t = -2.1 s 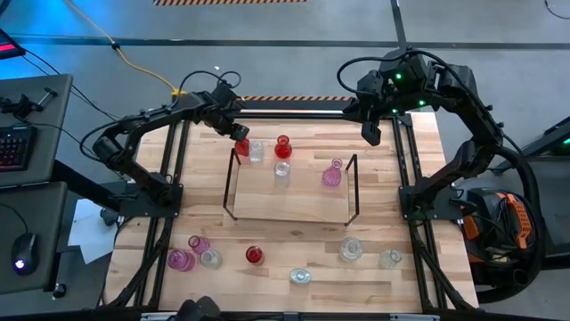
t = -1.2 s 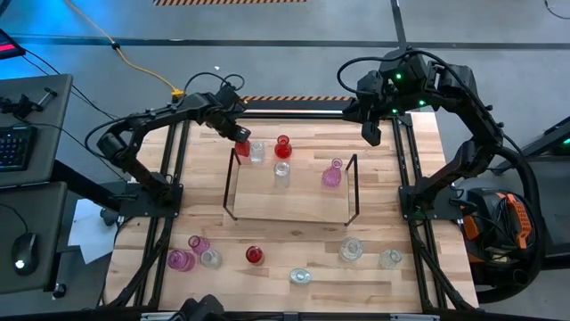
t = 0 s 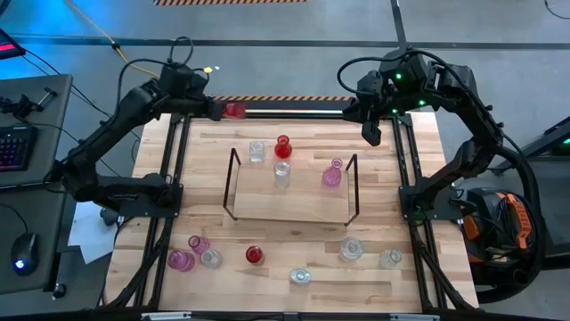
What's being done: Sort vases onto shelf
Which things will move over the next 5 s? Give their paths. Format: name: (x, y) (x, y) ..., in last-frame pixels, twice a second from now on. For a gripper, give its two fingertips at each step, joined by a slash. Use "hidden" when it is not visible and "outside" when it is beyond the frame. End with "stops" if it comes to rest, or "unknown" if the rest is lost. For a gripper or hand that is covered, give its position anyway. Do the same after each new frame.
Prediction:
red square glass bottle: (232, 111) (244, 123) (253, 151) (259, 165) (256, 168) (252, 169) (248, 169) (249, 171) (249, 171) (250, 174) (250, 178)
robot's left gripper: (223, 106)/(224, 106) (230, 124)/(231, 124) (247, 147)/(247, 148) (254, 158)/(254, 158) (252, 160)/(253, 161) (243, 166)/(244, 167) stops

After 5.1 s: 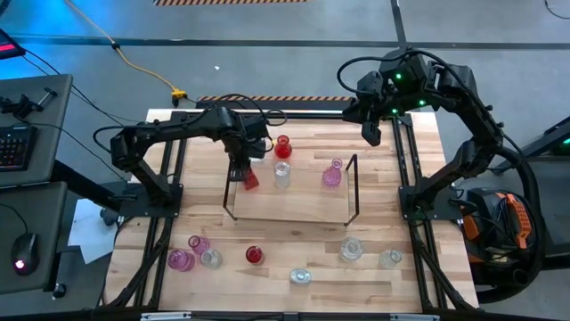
robot's left gripper: (247, 164)/(246, 167) (254, 149)/(254, 152) (248, 129)/(249, 132) (257, 127)/(259, 132) (254, 129)/(256, 137) (252, 134)/(256, 142) (255, 133)/(258, 140) (254, 134)/(257, 141) (252, 138)/(255, 145) stops

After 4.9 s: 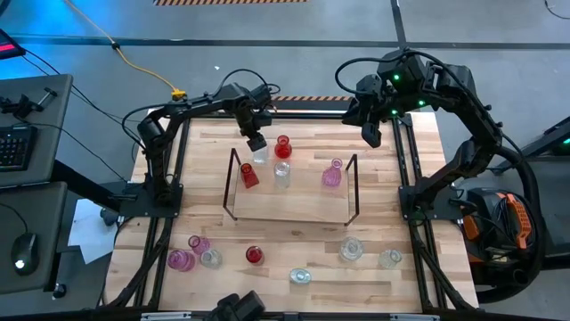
robot's left gripper: (255, 141)/(258, 147) (255, 137)/(259, 144) (256, 137)/(260, 143) (254, 142)/(257, 148) (254, 143)/(256, 146) (256, 147)/(256, 147) (254, 146)/(254, 146) (254, 144)/(254, 145) (256, 133)/(257, 134) (259, 142)/(259, 142) (264, 153)/(264, 153)

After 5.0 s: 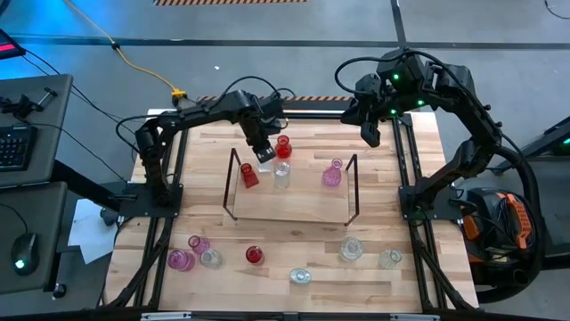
clear square glass bottle: (265, 164) (266, 172) (267, 175) (268, 180) (271, 180) (278, 179) (285, 178) (280, 178) (276, 178) stops
clear cylindrical glass vase: (282, 175) (282, 175) (283, 175) (284, 175) (287, 175) (294, 174) (301, 173) stops
robot's left gripper: (264, 153)/(264, 153) (265, 161)/(265, 161) (264, 166)/(264, 166) (267, 169)/(267, 170) (268, 168)/(269, 170) (276, 167)/(277, 169) (282, 168)/(283, 169) (274, 168)/(275, 170) (273, 168)/(275, 170) (274, 164)/(276, 168) (276, 129)/(278, 133)

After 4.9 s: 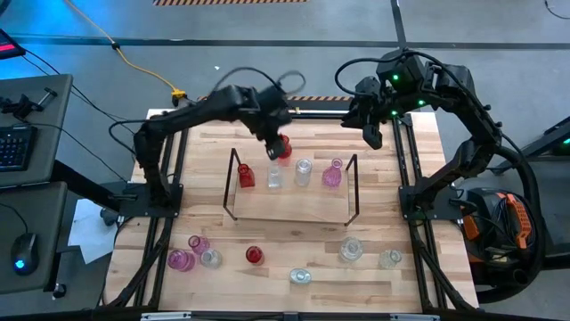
robot's left gripper: (280, 140)/(282, 144) (233, 95)/(237, 98) (185, 99)/(190, 101) (183, 99)/(188, 103) (184, 99)/(189, 103) (185, 99)/(189, 103) (190, 101)/(194, 105) stops
robot's right gripper: (341, 125)/(341, 121) (313, 118)/(313, 114) (281, 116)/(281, 114) (279, 138)/(280, 136) (286, 139)/(288, 132) (284, 141)/(287, 134) (283, 147)/(288, 140) (282, 147)/(287, 140) (282, 141)/(288, 136) stops

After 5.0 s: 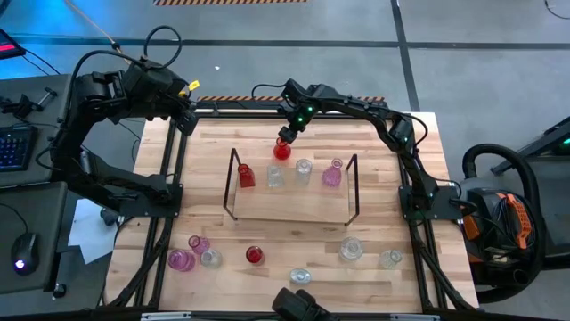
red round glass vase: (282, 149) (282, 149) (280, 153) (278, 155) (277, 152) (279, 145) (281, 139) (270, 173) (262, 193) (271, 199) (280, 204)
robot's right gripper: (282, 141)/(287, 135) (282, 144)/(286, 139) (281, 148)/(284, 144) (281, 149)/(282, 148) (280, 152)/(281, 151) (280, 133)/(280, 133) (285, 135)/(286, 134) (276, 166)/(276, 166) (268, 184)/(269, 184) (279, 193)/(280, 193) (282, 196)/(283, 196)

